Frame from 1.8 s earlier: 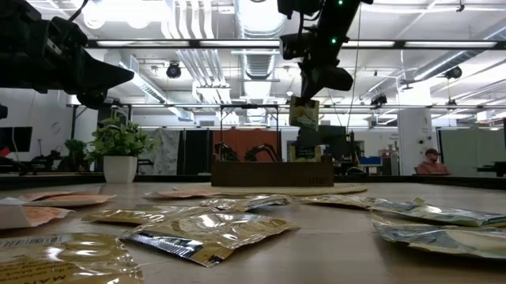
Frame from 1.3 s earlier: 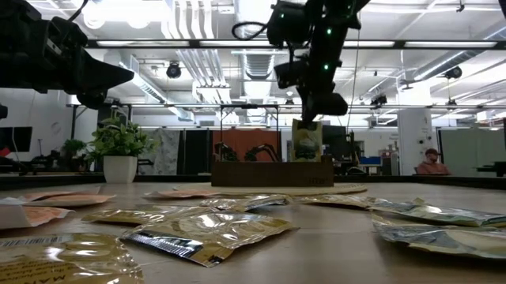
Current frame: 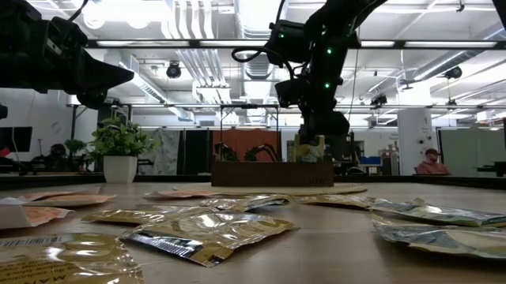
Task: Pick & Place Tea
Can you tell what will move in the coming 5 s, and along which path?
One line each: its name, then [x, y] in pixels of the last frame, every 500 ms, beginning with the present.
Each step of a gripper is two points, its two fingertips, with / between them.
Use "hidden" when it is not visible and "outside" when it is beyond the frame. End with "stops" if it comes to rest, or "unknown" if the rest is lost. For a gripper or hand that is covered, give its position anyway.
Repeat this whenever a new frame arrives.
green and yellow tea packet: [309, 152] [307, 162] stops
green and yellow tea packet: [439, 213] [439, 213] [439, 213] [439, 213] [439, 213] [439, 213] [439, 213] [439, 213] [440, 212] [428, 197] [365, 151]
robot's right gripper: [308, 140]/[308, 139] [312, 145]/[309, 139] [313, 106]/[310, 100] [343, 97]/[336, 95] [406, 104]/[389, 103] [420, 111]/[394, 114] [438, 185]/[408, 182] [418, 196]/[391, 192] [421, 212]/[393, 208] [407, 208]/[407, 208] [342, 120]/[342, 120]

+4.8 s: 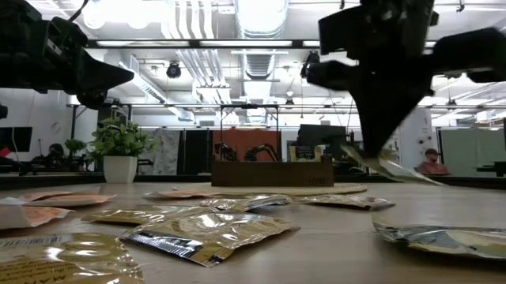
green and yellow tea packet: [389, 166] [330, 128] [315, 128] [312, 138] [309, 149] [310, 154] [308, 158] [305, 163] stops
robot's right gripper: [371, 152]/[371, 152] [321, 103]/[321, 103] [307, 114]/[307, 114] [305, 132]/[305, 132] [309, 136]/[309, 136] [313, 140]/[313, 140] [312, 143]/[311, 140] [310, 123]/[307, 117] [323, 92]/[316, 88] [425, 83]/[398, 84] outside

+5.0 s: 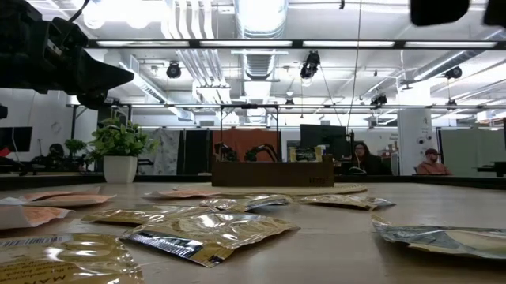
green and yellow tea packet: hidden hidden hidden hidden hidden hidden [489, 110] [397, 92] [320, 88] [310, 108] [310, 133]
robot's right gripper: outside outside outside outside outside outside outside [347, 71]/[347, 71] [313, 79]/[313, 79] [295, 89]/[295, 89] [303, 120]/[303, 120]

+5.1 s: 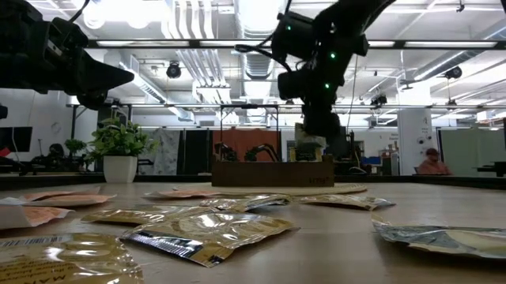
green and yellow tea packet: [310, 138] [308, 147] [308, 152] [306, 157] stops
robot's right gripper: [307, 125]/[307, 125] [309, 137]/[309, 137] [307, 143]/[307, 142] [307, 141]/[307, 137] [305, 140]/[305, 136] [308, 137]/[308, 132] [309, 114]/[309, 110] [317, 127]/[316, 126] [321, 131]/[320, 131] [325, 141]/[323, 141] [316, 146]/[315, 146]

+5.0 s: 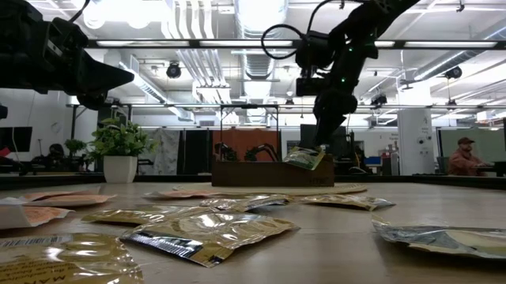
green and yellow tea packet: [304, 158] [304, 158] [297, 172] [296, 173] [295, 174] stops
robot's right gripper: [316, 146]/[315, 146] [317, 149]/[315, 148] [317, 153]/[316, 153] [312, 148]/[310, 149] [306, 157]/[303, 158] [303, 157]/[300, 158] [304, 154]/[303, 155] [300, 137]/[302, 147] [306, 157]/[312, 165] [311, 168]/[319, 176] [307, 167]/[313, 176]

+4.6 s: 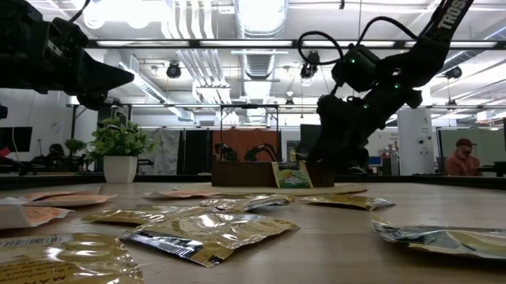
robot's left gripper: [133, 86]/[133, 86] [133, 86]/[133, 86] [133, 86]/[133, 86] [133, 86]/[133, 86] [134, 74]/[134, 74] [131, 27]/[131, 27] outside [210, 59]/[214, 35] [237, 113]/[248, 94] [256, 151]/[271, 136] [261, 166]/[278, 151]
robot's right gripper: [307, 164]/[314, 173] [309, 175]/[315, 184] [303, 170]/[309, 179] [313, 138]/[319, 148] [323, 71]/[328, 87] [326, 78]/[332, 93] [327, 77]/[332, 92] [327, 76]/[331, 91] [331, 63]/[334, 79] [334, 58]/[336, 73] [334, 58]/[336, 72]

